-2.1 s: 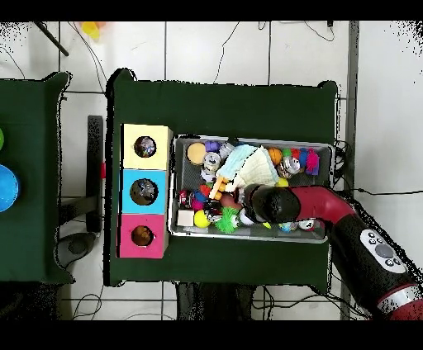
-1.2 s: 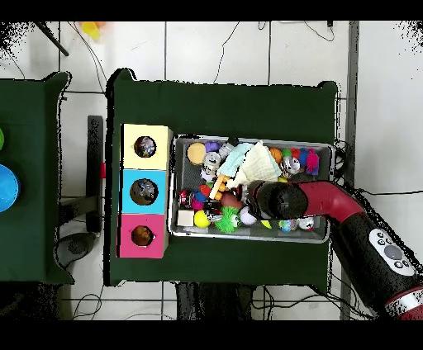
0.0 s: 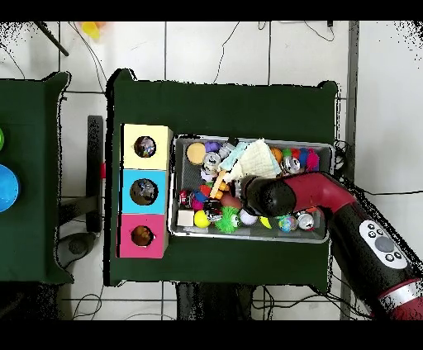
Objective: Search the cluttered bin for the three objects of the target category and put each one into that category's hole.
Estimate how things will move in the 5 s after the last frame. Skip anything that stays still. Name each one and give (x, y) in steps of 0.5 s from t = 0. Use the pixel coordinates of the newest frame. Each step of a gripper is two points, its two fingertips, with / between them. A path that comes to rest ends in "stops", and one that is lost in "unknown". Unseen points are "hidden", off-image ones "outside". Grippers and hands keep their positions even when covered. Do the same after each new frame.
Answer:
cream cloth: (254, 163) (255, 162) (262, 162) (266, 164) (267, 166) (262, 165) (248, 162) (243, 161) (243, 161) (247, 160) (250, 159)
light blue cloth: (239, 158) (239, 158) (240, 160) (241, 162) (241, 162) (240, 162) (243, 161) (246, 160) stops
orange toy brick: (221, 182) (222, 181) (223, 181) (223, 181) (223, 181) (223, 181) (216, 180) (213, 179) (213, 178) (217, 178) (219, 178)
small soccer ball: (208, 174) (208, 174) (208, 174) (208, 174) (208, 174) (208, 174) (201, 175) (188, 180) stops
crushed silver can: (211, 161) (211, 161) (211, 161) (211, 161) (211, 161) (211, 161) (206, 163) (199, 171) stops
gripper: (234, 182)/(246, 181) (238, 182)/(249, 181) (251, 183)/(263, 182) (259, 188)/(271, 187) (262, 188)/(275, 187) (256, 188)/(269, 187) (231, 179)/(243, 177) (226, 177)/(238, 175) (226, 175)/(238, 173) (229, 174)/(240, 172) (231, 172)/(242, 171)

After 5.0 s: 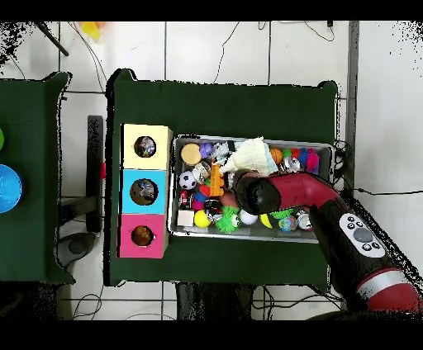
cream cloth: (250, 159) (256, 158) (267, 157) (277, 156) (280, 157) (282, 156) (288, 156) stops
gripper: (231, 172)/(242, 171) (233, 173)/(244, 172) (248, 174)/(260, 174) (262, 174)/(274, 173) (267, 176)/(278, 175) (269, 176)/(280, 175) (281, 173)/(293, 172) (302, 173)/(315, 173) (304, 180)/(317, 179) (278, 195)/(290, 194) (257, 194)/(268, 193)

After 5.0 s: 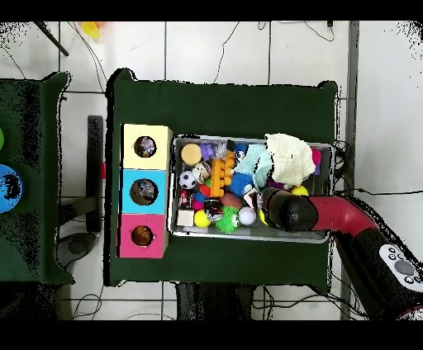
wooden cube: (253, 198) (249, 202) (244, 205) stops
gripper: (256, 194)/(267, 192) (252, 198)/(264, 195) (240, 212)/(252, 209) (236, 218)/(248, 216) (233, 223)/(245, 221) (234, 233)/(246, 232) (230, 243)/(243, 244) (214, 261)/(227, 262) (210, 255)/(224, 257) (207, 254)/(220, 255) (200, 255)/(213, 256)

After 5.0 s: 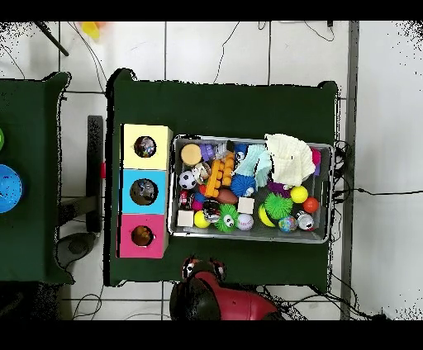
wooden cube: (246, 205) (246, 205) (246, 205) (246, 205) (246, 205) (246, 205) (246, 205) (252, 204) stops
white baseball: (245, 222) (245, 222) (245, 222) (245, 222) (245, 222) (245, 222) (245, 222) (254, 222) (259, 222) stops
green spiky ball with eyes: (227, 218) (227, 218) (227, 218) (227, 218) (227, 217) (227, 217) (229, 217) (238, 217) stops
crushed black can: (211, 210) (211, 210) (211, 210) (211, 210) (211, 210) (210, 205) (213, 205) (224, 207) stops
gripper: (201, 254)/(214, 256) (195, 257)/(208, 258) (198, 254)/(210, 255) (203, 240)/(215, 241) (207, 219)/(219, 221) (206, 208)/(218, 210) (210, 210)/(221, 213) (225, 215)/(237, 218) (240, 221)/(251, 223) (250, 227)/(262, 229) (265, 230)/(277, 232)

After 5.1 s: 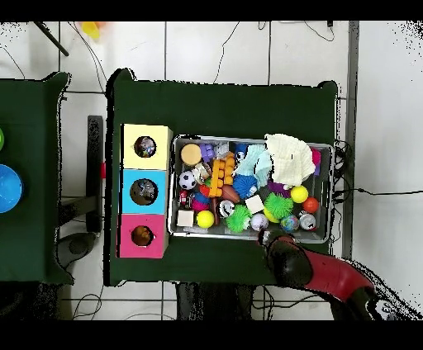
wooden cube: (254, 204) (254, 203) (249, 200) (240, 201) (239, 201) (239, 201) (239, 201) (239, 201) (239, 201) (239, 201) hidden
green spiky ball with eyes: (239, 219) (237, 218) (230, 218) (224, 218) (223, 218) hidden (221, 217) hidden hidden (223, 217) (223, 217)
crushed black can: (227, 209) (227, 209) (222, 206) (212, 206) (205, 205) (200, 203) stops
brown toy football: (230, 193) (230, 193) (230, 193) (223, 193) stops
gripper: (267, 228)/(279, 230) (263, 219)/(274, 221) (248, 211)/(259, 211) (227, 207)/(238, 207) (220, 203)/(231, 204) (218, 204)/(230, 206) (220, 203)/(233, 205) (220, 201)/(233, 203) (217, 201)/(230, 203) (225, 187)/(237, 190) (234, 169)/(246, 172)

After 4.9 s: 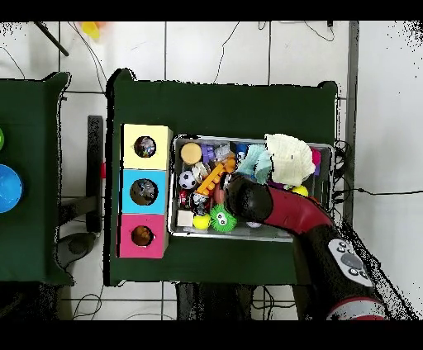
cream cloth: (290, 158) (290, 158) (290, 158) (293, 158) (305, 161) (320, 169) (325, 173) (322, 172) stops
light blue cloth: (254, 164) (256, 163) (259, 163) (264, 164) (275, 167) (290, 174) (296, 175) (292, 169) (289, 168) stops
blue spiky ball: (244, 154) (245, 153) (247, 153) (249, 154) (257, 156) (261, 157) stops
yellow ball: (299, 194) hidden hidden (299, 194) (298, 197) (296, 202) (295, 205) (295, 205) hidden hidden hidden
gripper: (231, 176)/(243, 178) (239, 152)/(251, 155) (242, 155)/(253, 158) (247, 156)/(258, 159) (268, 161)/(279, 164) (289, 170)/(300, 174) (290, 172)/(301, 175) (271, 171)/(283, 173) (264, 177)/(276, 179) (262, 173)/(275, 175) (251, 172)/(263, 173)

